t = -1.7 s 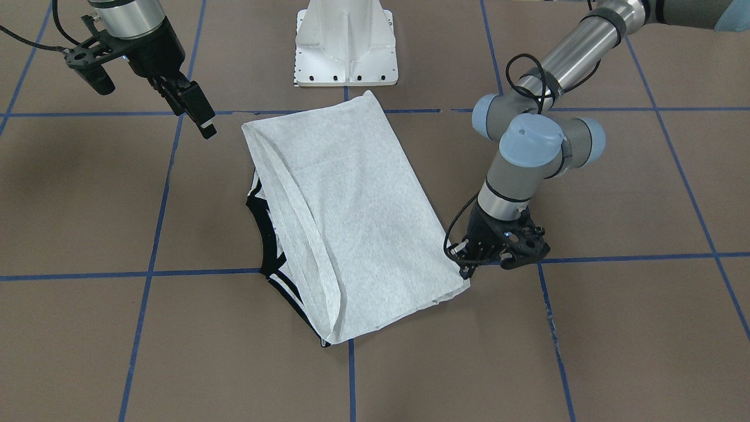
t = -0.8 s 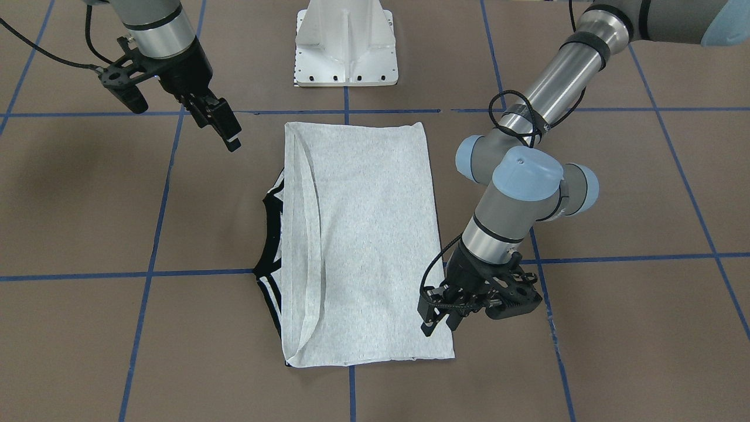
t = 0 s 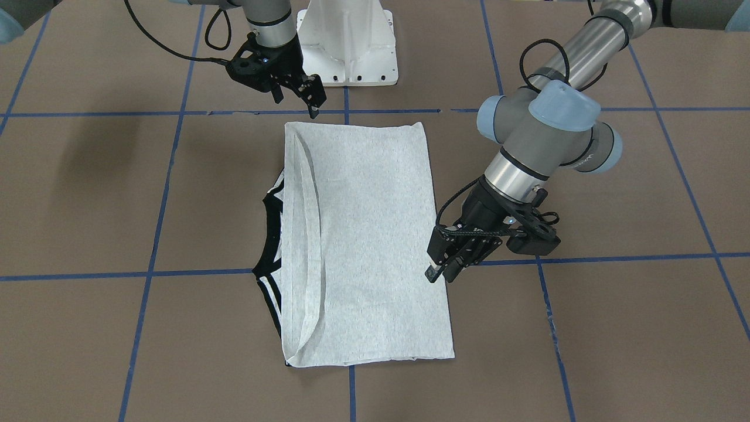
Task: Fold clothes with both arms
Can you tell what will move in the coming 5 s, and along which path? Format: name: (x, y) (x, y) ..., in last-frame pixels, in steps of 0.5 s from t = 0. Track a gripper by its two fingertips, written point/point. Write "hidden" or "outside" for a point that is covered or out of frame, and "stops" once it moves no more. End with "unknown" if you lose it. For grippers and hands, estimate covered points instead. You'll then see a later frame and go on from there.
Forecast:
robot's left gripper: (448, 280)/(427, 280) (483, 277)/(452, 279) (495, 275)/(461, 277) (496, 276)/(462, 277) (501, 273)/(466, 274) (509, 265)/(475, 265) (511, 261)/(478, 262) (454, 208)/(424, 214) (424, 143)/(394, 152) (419, 125)/(393, 135) (411, 125)/(397, 131)
robot's right gripper: (314, 117)/(282, 103) (324, 131)/(293, 117) (326, 141)/(297, 126) (320, 143)/(291, 128) (318, 146)/(293, 131) (311, 145)/(301, 139) (309, 144)/(305, 141) (305, 139)/(302, 137) stops

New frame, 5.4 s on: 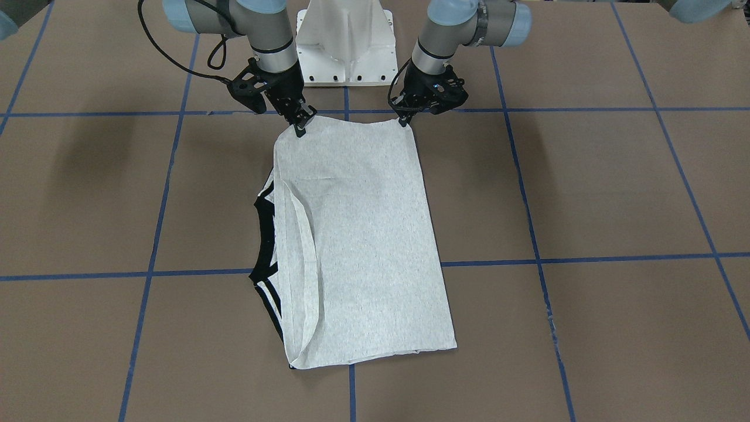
grey shirt with black trim: (356, 243) (350, 216) (344, 190) (344, 196) (347, 210) (350, 225) stops
robot's left gripper: (402, 125)/(401, 125) (396, 84)/(395, 84) (397, 73)/(396, 73) (413, 146)/(412, 146) (423, 200)/(422, 200) (452, 250)/(445, 252) (518, 291)/(487, 294) (618, 297)/(580, 289) outside/(713, 270) outside outside
robot's right gripper: (301, 136)/(298, 134) (294, 102)/(291, 100) (290, 91)/(287, 89) (294, 155)/(291, 153) (298, 200)/(295, 197) (299, 256)/(281, 244) (219, 307)/(177, 286) (106, 309)/(57, 298) outside outside outside

